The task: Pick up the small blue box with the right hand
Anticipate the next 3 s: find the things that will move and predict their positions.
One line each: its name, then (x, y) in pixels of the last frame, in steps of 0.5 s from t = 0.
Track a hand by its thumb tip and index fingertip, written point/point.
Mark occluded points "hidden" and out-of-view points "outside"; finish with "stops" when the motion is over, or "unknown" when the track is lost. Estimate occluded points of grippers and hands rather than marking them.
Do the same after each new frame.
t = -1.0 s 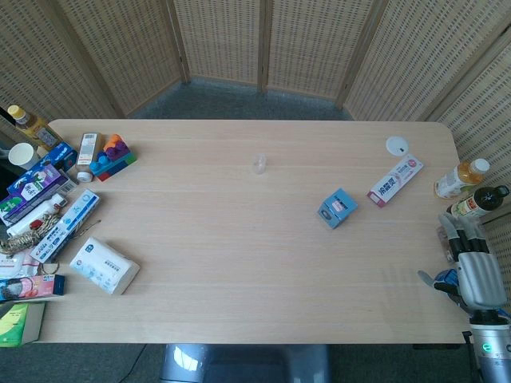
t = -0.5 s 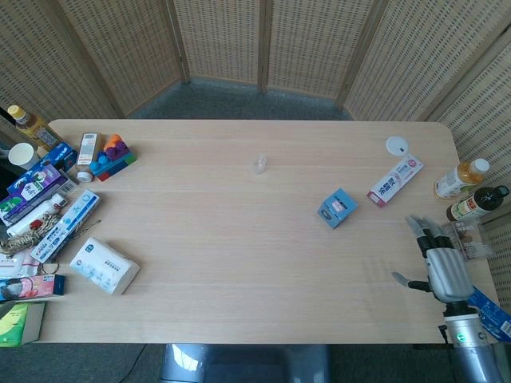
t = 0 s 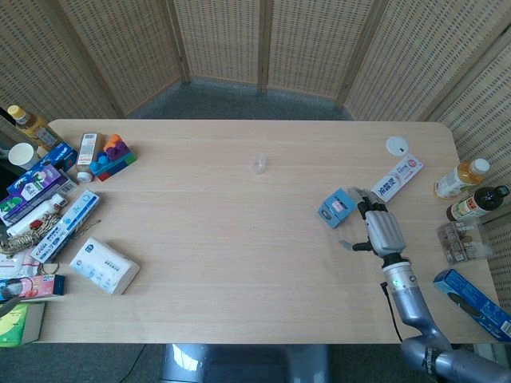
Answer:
small blue box: (337, 208) (337, 208) (337, 208) (339, 203) (333, 198) (323, 183) (323, 168)
right robot hand: (339, 241)/(348, 188) (331, 230)/(340, 183) (327, 221)/(341, 180) (331, 216)/(347, 180) (326, 211)/(340, 181) (317, 199)/(330, 161) (315, 185)/(330, 143)

